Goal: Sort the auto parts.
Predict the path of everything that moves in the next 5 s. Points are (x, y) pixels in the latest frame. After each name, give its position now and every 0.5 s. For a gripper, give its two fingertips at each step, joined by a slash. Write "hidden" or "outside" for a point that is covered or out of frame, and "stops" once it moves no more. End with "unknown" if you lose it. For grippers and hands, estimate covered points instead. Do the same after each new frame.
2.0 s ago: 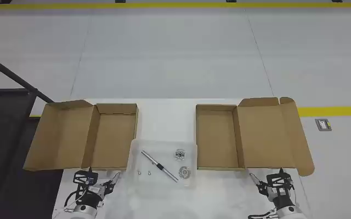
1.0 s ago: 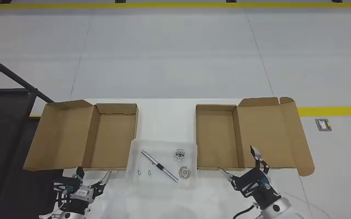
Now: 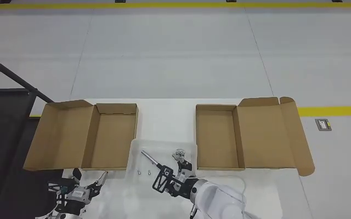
cylindrical metal hub: (180, 155) (180, 155) (180, 155) (180, 155) (180, 155) (177, 155) (176, 145) (193, 119) (217, 119) (220, 122) (220, 122)
robot's right gripper: (159, 189)/(177, 153) (156, 185)/(175, 152) (160, 173)/(184, 150) (163, 169)/(187, 150) (164, 166)/(188, 149) (170, 156)/(180, 150) (171, 148)/(182, 139) (188, 118)/(201, 116) (211, 118)/(222, 118) (207, 121)/(231, 122) (186, 147)/(214, 133)

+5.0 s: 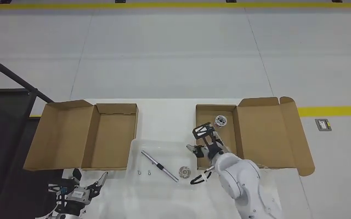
round metal flange: (185, 172) (185, 172) hidden hidden hidden hidden hidden (185, 157) (200, 140) (216, 140) (221, 144)
robot's right gripper: (186, 147)/(214, 133) (174, 169)/(199, 146) (168, 180)/(183, 156) (175, 181)/(188, 158) (180, 177)/(188, 164) (184, 177)/(190, 165) (184, 172)/(186, 168) (174, 155)/(176, 151) (200, 137)/(203, 135) (216, 140)/(219, 139) (219, 143)/(223, 142)

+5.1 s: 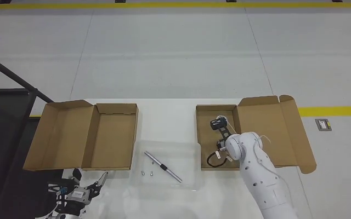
robot's left gripper: (75, 169)/(109, 173) (75, 169)/(109, 173) (75, 168)/(109, 173) (86, 144)/(116, 172) (99, 140)/(122, 173) (123, 140)/(129, 177) (147, 143)/(132, 172) (161, 144)/(143, 172) (177, 147)/(154, 170) (176, 157)/(155, 176) (174, 161)/(157, 177)
robot's right gripper: (220, 143)/(223, 142) (203, 145)/(218, 137) (175, 163)/(199, 140) (184, 199)/(208, 160) (191, 209)/(214, 169) (194, 201)/(222, 159) (223, 195)/(260, 159) stops

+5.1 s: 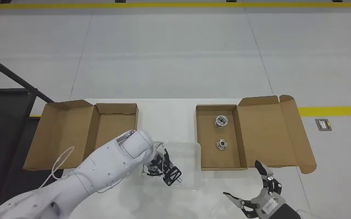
metal rod with black band: (163, 167) (163, 167) (163, 167) (164, 166) (166, 160) (153, 147) (132, 144) (118, 140) (108, 136) (112, 138) (116, 138)
small bolt: (152, 174) (152, 174) (152, 174) (152, 173) (150, 169) (147, 168) (145, 165) (146, 166) (147, 168) stops
robot's left gripper: (173, 162)/(157, 177) (170, 162)/(159, 173) (169, 164)/(161, 172) (165, 167)/(164, 168) (170, 157)/(169, 158) (159, 146)/(158, 147) (129, 144)/(129, 145) (123, 141)/(122, 141) (110, 136)/(110, 136) (115, 138)/(115, 138) (122, 131)/(112, 142)

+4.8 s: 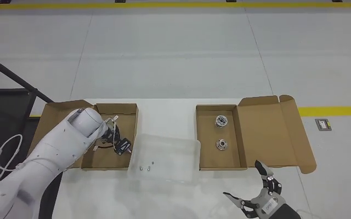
robot's left gripper: (118, 137)/(115, 139) (124, 119)/(109, 137) (130, 111)/(111, 137) (151, 129)/(126, 153) (156, 135)/(130, 159) (165, 144)/(135, 159) (172, 146)/(141, 157) (168, 157)/(143, 164) (166, 163)/(146, 168) (167, 163)/(141, 170) (167, 164)/(140, 171)

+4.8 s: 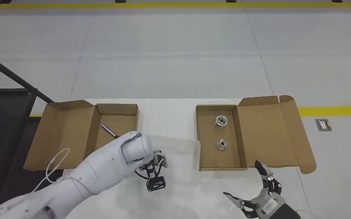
robot's left gripper: (169, 161)/(140, 169) (164, 167)/(141, 173) (158, 169)/(143, 173) (155, 169)/(146, 172) (152, 170)/(148, 172) (155, 164)/(154, 165) (156, 156)/(156, 156) (145, 154)/(145, 154) (132, 150)/(132, 151) (104, 165)/(104, 166) (102, 151)/(101, 151)

